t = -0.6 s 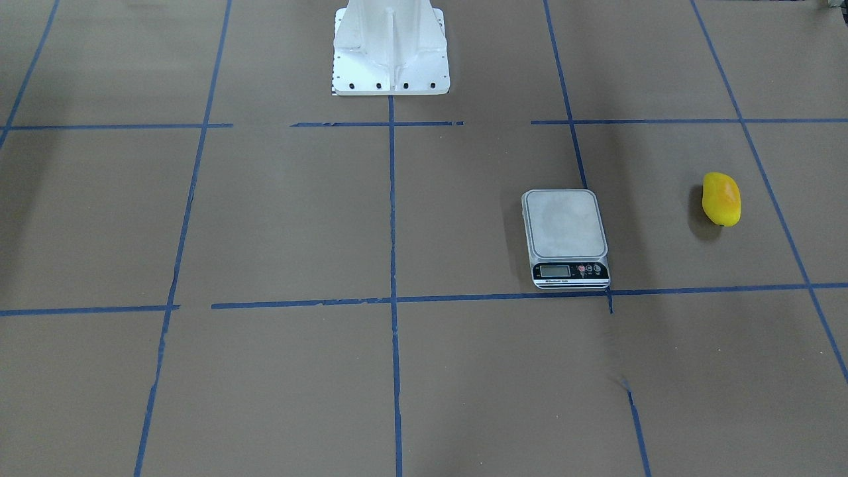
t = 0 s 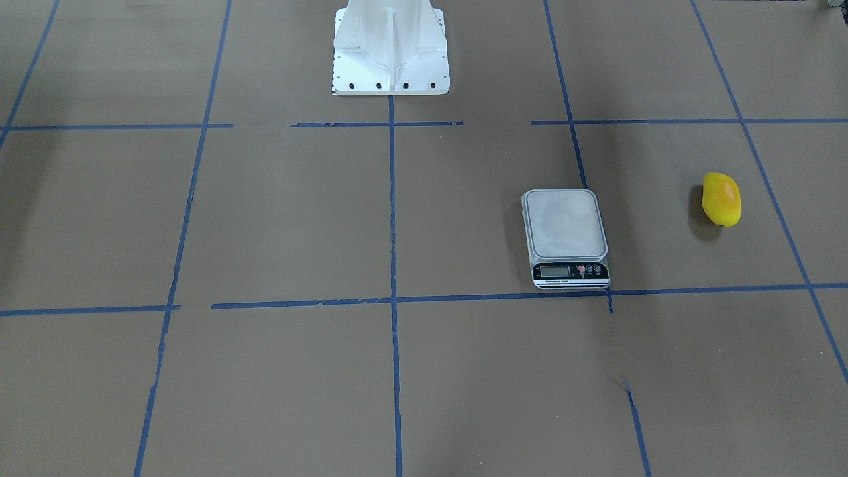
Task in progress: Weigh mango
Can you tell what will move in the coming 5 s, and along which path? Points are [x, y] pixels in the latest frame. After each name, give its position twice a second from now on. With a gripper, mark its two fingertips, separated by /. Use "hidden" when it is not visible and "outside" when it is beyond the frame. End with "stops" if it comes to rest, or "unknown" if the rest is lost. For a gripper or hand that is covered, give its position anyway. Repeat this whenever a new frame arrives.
yellow mango: [721, 199] [721, 199] [721, 199] [721, 199] [721, 199] [721, 199] [703, 194] [683, 190] [639, 203] [595, 217] [569, 226]
robot's left gripper: outside outside outside [801, 207]/[755, 198] [746, 209]/[703, 201] [741, 212]/[697, 205] [733, 210]/[698, 205] [693, 201]/[663, 193] [632, 224]/[602, 220] [587, 234]/[557, 231] [590, 232]/[550, 227]

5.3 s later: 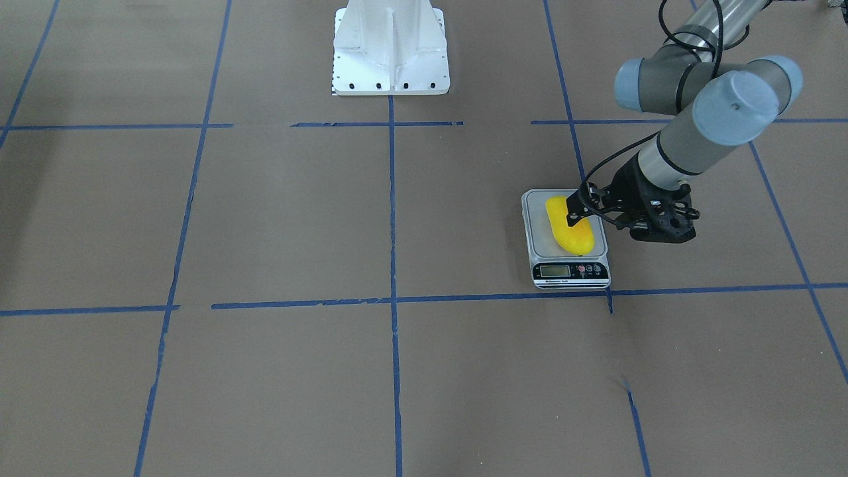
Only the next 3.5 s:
robot's left gripper: [612, 226]/[568, 222] [744, 209]/[691, 203] outside/[835, 166] outside outside outside outside outside

